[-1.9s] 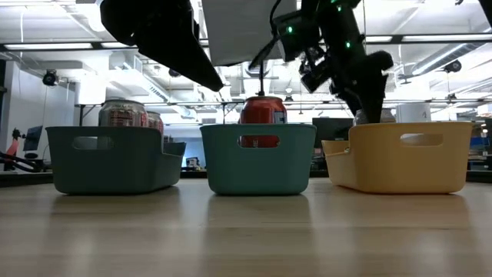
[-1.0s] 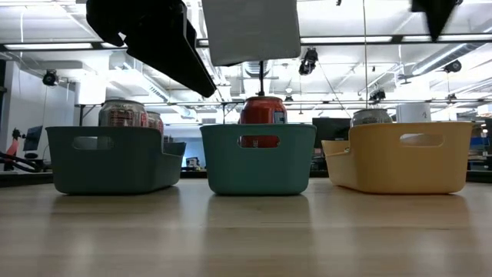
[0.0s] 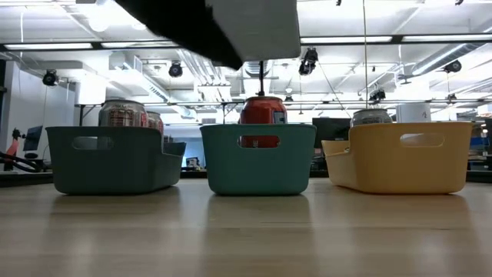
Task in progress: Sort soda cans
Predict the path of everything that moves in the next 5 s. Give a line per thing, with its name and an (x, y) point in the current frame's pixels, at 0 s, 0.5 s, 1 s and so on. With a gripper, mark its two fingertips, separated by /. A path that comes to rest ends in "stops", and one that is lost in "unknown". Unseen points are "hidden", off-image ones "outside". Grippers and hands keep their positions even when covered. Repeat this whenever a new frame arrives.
white, blue and yellow Spindrift can: hidden hidden hidden hidden hidden hidden (490, 32) (407, 59) (392, 94) (390, 121) (393, 135)
left gripper: (242, 64)/(236, 69) (251, 53)/(243, 62) (259, 43)/(250, 54) (268, 32)/(258, 47) (267, 35)/(257, 48) (266, 37)/(257, 48) (265, 39)/(257, 49) (258, 51)/(253, 58) (254, 58)/(248, 63) (249, 63)/(243, 68) (245, 68)/(239, 74)
right gripper: outside outside outside outside outside outside outside (407, 48)/(389, 42) (401, 77)/(385, 73) (398, 103)/(383, 100) (402, 119)/(386, 115)

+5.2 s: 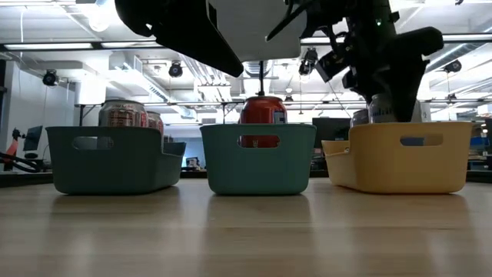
left gripper: (243, 70)/(237, 76) (243, 71)/(236, 76) (242, 71)/(236, 77) (243, 71)/(236, 76) (243, 70)/(237, 76) (249, 47)/(241, 56) (230, 52)/(225, 61) (225, 35)/(213, 42) (244, 28)/(203, 37) (196, 18)/(163, 39) (149, 8)/(122, 41)
right gripper: (404, 125)/(387, 122) (400, 130)/(384, 126) (403, 130)/(381, 123) (388, 113)/(367, 102) (345, 75)/(344, 65) (298, 33)/(300, 18) (291, 35)/(287, 49) (311, 20)/(304, 35) (318, 48)/(318, 61) (335, 36)/(348, 53) (351, 25)/(379, 46)

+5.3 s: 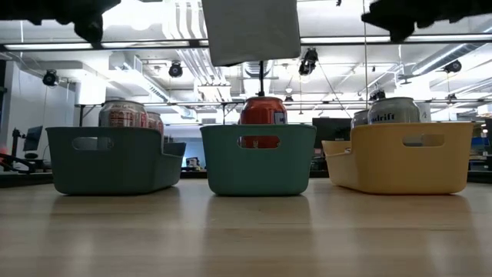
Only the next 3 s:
left gripper: (120, 2)/(98, 42) (118, 23)/(97, 64) (116, 45)/(97, 87) (116, 55)/(97, 97) (117, 58)/(97, 99) (119, 62)/(97, 102) (120, 65)/(97, 104)
right gripper: (361, 18)/(397, 42) (373, 34)/(404, 63) (385, 51)/(411, 84) (391, 64)/(414, 97) (391, 72)/(414, 102) stops

